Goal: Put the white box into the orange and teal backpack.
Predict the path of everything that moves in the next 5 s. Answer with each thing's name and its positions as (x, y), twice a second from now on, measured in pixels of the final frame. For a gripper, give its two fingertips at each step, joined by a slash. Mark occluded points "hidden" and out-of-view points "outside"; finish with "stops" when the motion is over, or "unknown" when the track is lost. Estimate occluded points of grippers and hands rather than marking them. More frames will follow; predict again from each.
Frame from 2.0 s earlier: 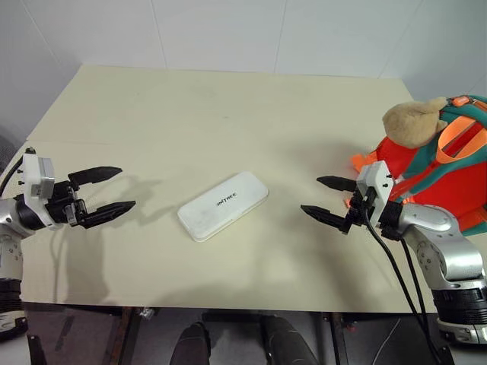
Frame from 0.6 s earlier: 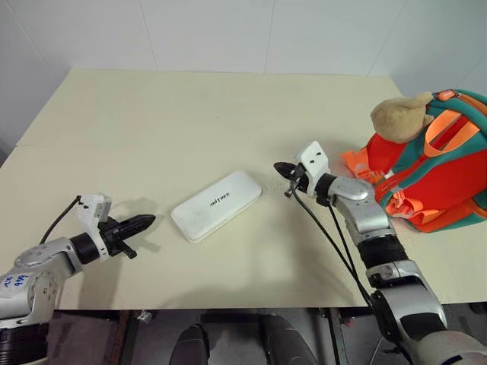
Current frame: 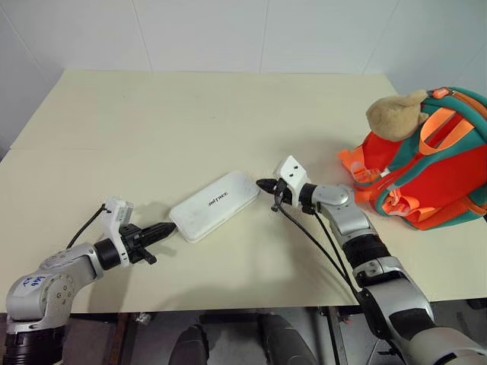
white box: (216, 206) (218, 209) (221, 214) (231, 224) (236, 227) (240, 230) stops
orange and teal backpack: (433, 162) (436, 163) (436, 163) (444, 167) stops
tan plush zipper charm: (396, 117) (399, 119) (399, 119) (408, 122) stops
left gripper: (176, 226)/(175, 224) (174, 222)/(173, 219) (174, 213)/(173, 210) (186, 211)/(186, 208) (189, 224)/(187, 221) (191, 231)/(189, 228) (182, 231)/(180, 228) (174, 204)/(166, 197) (176, 206)/(161, 199) (188, 223)/(179, 224) (199, 228)/(193, 237)
right gripper: (256, 182)/(258, 180) (262, 193)/(263, 191) (268, 217)/(269, 214) (279, 236)/(280, 233) (285, 234)/(286, 231) (288, 230)/(289, 227) (290, 227)/(292, 223) (298, 221)/(304, 206) (296, 225)/(308, 196) (291, 232)/(300, 201) (287, 235)/(294, 204)

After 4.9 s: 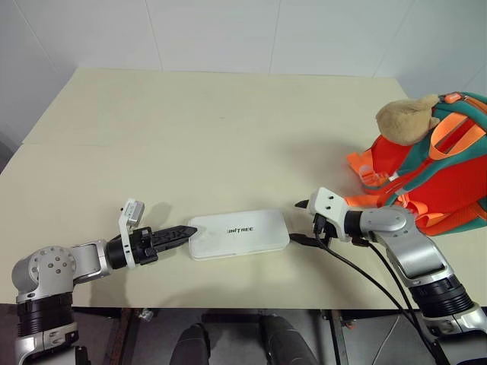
white box: (239, 234) (237, 230) (237, 230) (236, 212) (234, 195) (235, 179) (233, 180) (231, 181) (229, 179) (221, 180) (207, 172)
orange and teal backpack: (444, 167) (444, 167) (444, 167) (446, 168) (447, 168) (449, 169) (449, 169) (449, 169) (449, 169) (444, 163) (396, 165)
tan plush zipper charm: (408, 122) (408, 122) (408, 122) (410, 122) (412, 123) (414, 123) (414, 123) (414, 123) (414, 123) (411, 111) (349, 119)
left gripper: (198, 229)/(192, 237) (206, 225)/(199, 235) (205, 230)/(200, 236) (204, 215)/(200, 223) (203, 201)/(199, 209) (203, 188)/(200, 197) (201, 189)/(198, 198) (199, 190)/(196, 199) (196, 189)/(193, 198) (189, 191)/(187, 200) (177, 182)/(175, 192)
right gripper: (288, 236)/(294, 205) (287, 234)/(293, 204) (286, 235)/(292, 205) (307, 222)/(325, 197) (327, 209)/(358, 189) (360, 197)/(400, 185) (386, 193)/(427, 186) (409, 186)/(452, 183) (396, 160)/(440, 157) (399, 149)/(417, 150) (347, 156)/(361, 154)

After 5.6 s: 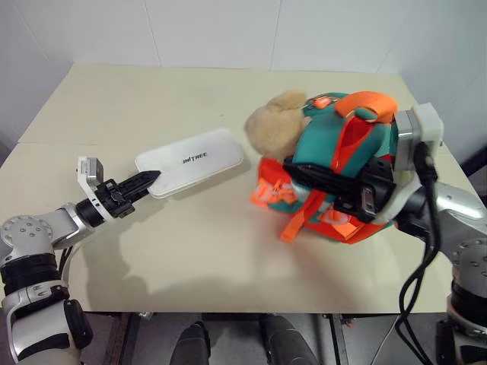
white box: (190, 163) (175, 141) (184, 142) (196, 140) (221, 167) hidden hidden hidden hidden hidden hidden
orange and teal backpack: (337, 167) (316, 184) (320, 189) (320, 187) (314, 183) (314, 183) (314, 183) (314, 182) (315, 178) stops
tan plush zipper charm: (275, 128) (263, 184) (276, 198) (282, 200) (284, 205) (285, 200) (285, 196) (269, 189) (269, 179) (277, 175) (278, 173)
left gripper: (161, 172)/(160, 182) (141, 154)/(139, 161) (141, 155)/(135, 150) (145, 151)/(139, 140) (174, 170)/(172, 151) (215, 176)/(211, 150) (256, 182)/(249, 148) (221, 171)/(223, 129) (254, 193)/(246, 153) (283, 193)/(269, 154) (281, 182)/(272, 160)
right gripper: (283, 164)/(293, 158) (294, 230)/(303, 217) (301, 233)/(308, 221) (301, 228)/(308, 217) (297, 224)/(304, 213) (295, 224)/(303, 213) (293, 223)/(301, 212) (288, 221)/(297, 210) (288, 212)/(297, 202) (288, 210)/(297, 200) (288, 208)/(297, 198)

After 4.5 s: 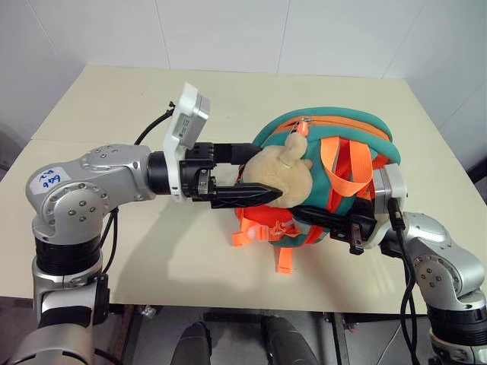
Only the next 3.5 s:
tan plush zipper charm: (277, 175) (278, 173) (250, 164) (210, 161) (204, 181) (205, 195) (214, 201) (213, 200)
left gripper: (283, 193)/(269, 154) (281, 182)/(272, 160) (248, 168)/(242, 153) (207, 163)/(202, 149) (201, 182)/(198, 169) (199, 192)/(195, 178) (195, 189)/(191, 171) (185, 192)/(181, 170)
right gripper: (288, 210)/(297, 200) (288, 208)/(297, 198) (294, 203)/(300, 195) (304, 194)/(310, 186) (308, 206)/(314, 199) (313, 219)/(321, 205) (322, 237)/(334, 205) (338, 249)/(344, 203)

